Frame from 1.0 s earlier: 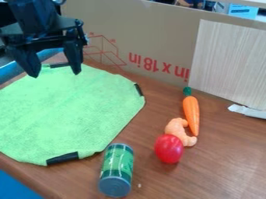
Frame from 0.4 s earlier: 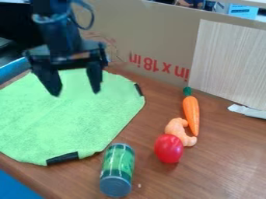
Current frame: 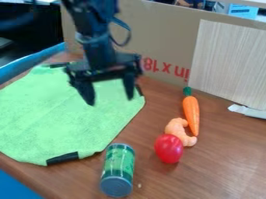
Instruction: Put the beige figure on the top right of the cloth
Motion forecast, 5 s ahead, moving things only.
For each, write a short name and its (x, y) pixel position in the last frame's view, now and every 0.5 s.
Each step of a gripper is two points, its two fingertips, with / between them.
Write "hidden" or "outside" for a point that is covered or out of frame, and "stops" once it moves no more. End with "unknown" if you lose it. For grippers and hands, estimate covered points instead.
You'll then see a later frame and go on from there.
beige toy croissant: (179, 132) (179, 132) (179, 132) (179, 132) (179, 132) (179, 131) (180, 130) (174, 127) (160, 101) (143, 78) (127, 84)
orange toy carrot: (191, 111) (191, 111) (191, 111) (191, 111) (191, 111) (192, 111) (196, 113) (197, 114) (196, 112) stops
black robot gripper: (91, 105)/(130, 99) (123, 114)/(159, 107) (144, 122)/(178, 115) (149, 128)/(182, 122) (155, 134)/(187, 130) (161, 138)/(190, 135) (163, 135)/(188, 130) (159, 132)/(181, 126) (145, 108)/(166, 101) (129, 85)/(150, 78) (114, 90)/(133, 83)

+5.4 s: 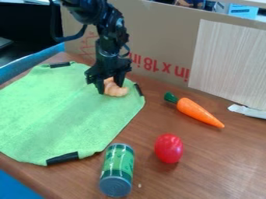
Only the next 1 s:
black robot gripper: (101, 93)/(120, 87) (101, 88)/(124, 81) (101, 85)/(126, 77)

